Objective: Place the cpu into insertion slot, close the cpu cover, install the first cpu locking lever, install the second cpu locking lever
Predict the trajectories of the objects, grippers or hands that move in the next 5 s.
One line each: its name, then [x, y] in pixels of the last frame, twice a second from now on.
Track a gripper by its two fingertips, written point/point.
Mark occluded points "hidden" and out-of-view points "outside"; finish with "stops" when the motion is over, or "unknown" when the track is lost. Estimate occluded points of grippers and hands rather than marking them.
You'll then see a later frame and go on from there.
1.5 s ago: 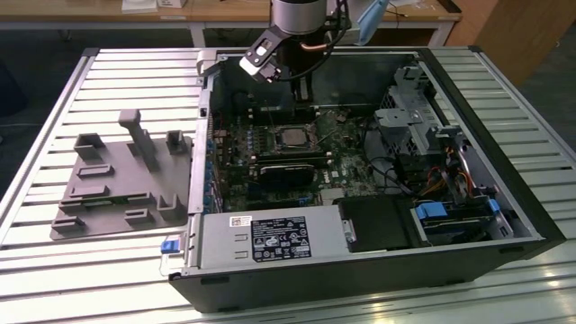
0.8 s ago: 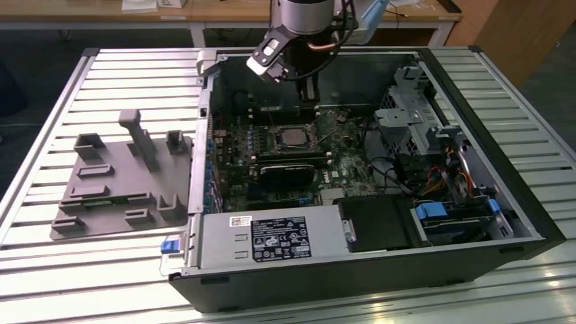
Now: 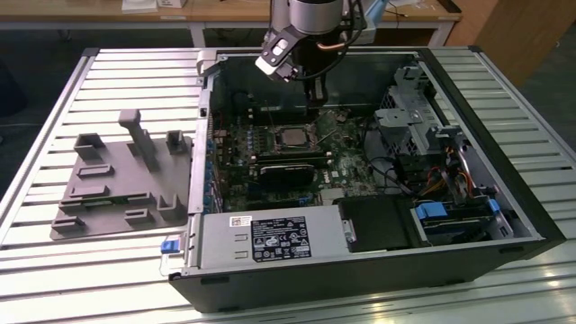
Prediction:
gripper: [312, 118]/[312, 118] [316, 118]/[316, 118] [322, 118]/[322, 118] [328, 118]/[328, 118] [334, 117]/[334, 117] [341, 117]/[341, 117] [345, 117]/[345, 117] [345, 120]/[345, 120] [344, 123]/[344, 123] stops

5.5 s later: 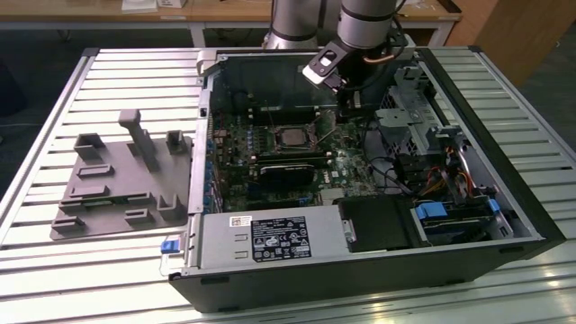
metal cpu cover: [322, 129] [322, 128] [321, 127] [320, 127] [318, 126] [316, 125] [312, 125] [308, 125] [304, 129] [300, 132] [297, 135]
gripper: [340, 125]/[340, 125] [335, 126]/[335, 125] [334, 126]/[334, 125] [333, 126]/[333, 125] [330, 126]/[330, 126] [325, 126]/[325, 126] [320, 126]/[320, 126] [316, 126]/[316, 126] [314, 126]/[314, 126] stops

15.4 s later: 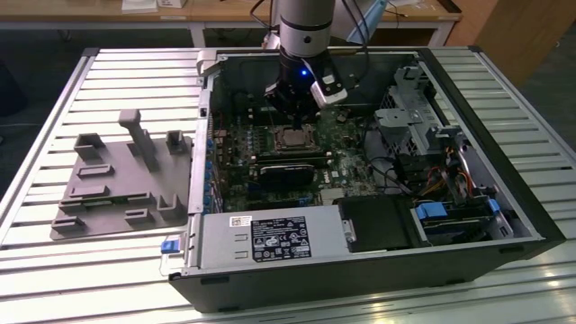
gripper: [297, 130]/[296, 130] [297, 130]/[296, 130] [297, 129]/[296, 129] [297, 129]/[296, 129] [295, 130]/[295, 130] [292, 130]/[291, 130] [286, 130]/[286, 130] [279, 130]/[279, 130] [273, 131]/[273, 131] [267, 131]/[267, 131] [267, 130]/[267, 130]

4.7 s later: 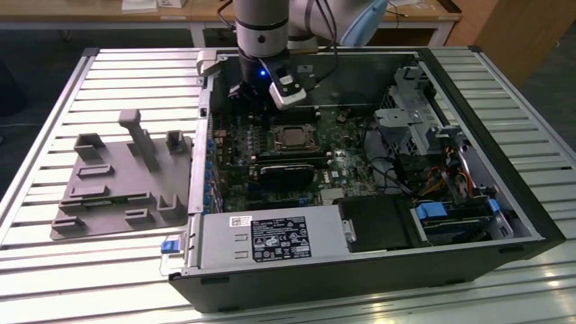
gripper: [267, 131]/[267, 131] [267, 129]/[267, 129] [267, 126]/[267, 126] [267, 124]/[267, 124] [266, 122]/[266, 122] [264, 118]/[263, 118] [262, 114]/[262, 114] [261, 110]/[261, 110] [262, 110]/[261, 110] [265, 110]/[265, 110] [271, 110]/[271, 110]

